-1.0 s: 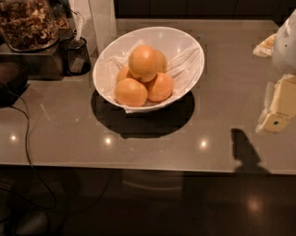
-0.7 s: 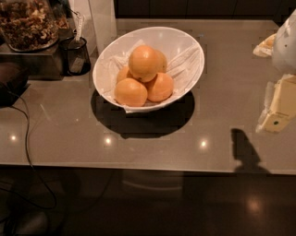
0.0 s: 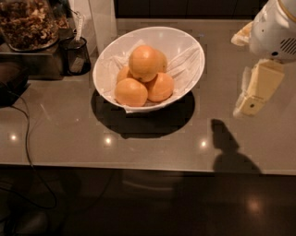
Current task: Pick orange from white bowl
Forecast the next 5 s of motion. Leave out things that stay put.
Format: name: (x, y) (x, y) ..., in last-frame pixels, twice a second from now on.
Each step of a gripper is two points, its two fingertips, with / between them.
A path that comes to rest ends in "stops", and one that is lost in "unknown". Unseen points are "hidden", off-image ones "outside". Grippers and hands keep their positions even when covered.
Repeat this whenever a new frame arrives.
white robot gripper: (237, 115)/(233, 41) (215, 104)/(211, 36) (207, 100)/(203, 35) (187, 89)/(181, 30) (178, 85)/(170, 30) (172, 83)/(164, 31) (162, 82)/(156, 34) (157, 81)/(152, 35) (155, 82)/(150, 35) (150, 82)/(145, 38) (146, 82)/(142, 42)

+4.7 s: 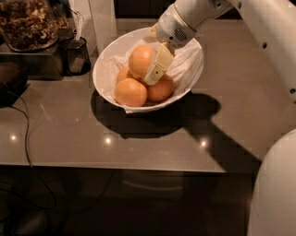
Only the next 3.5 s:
round orange: (144, 63) (144, 63) (143, 63) (143, 63) (143, 63) (144, 62) (150, 60) (154, 60)
white robot gripper: (148, 83)/(144, 39) (145, 82)/(141, 44) (142, 80)/(140, 47) (141, 79)/(140, 49) (142, 79)/(140, 49) (142, 79)/(141, 47) (146, 80)/(145, 45) (149, 82)/(149, 43)

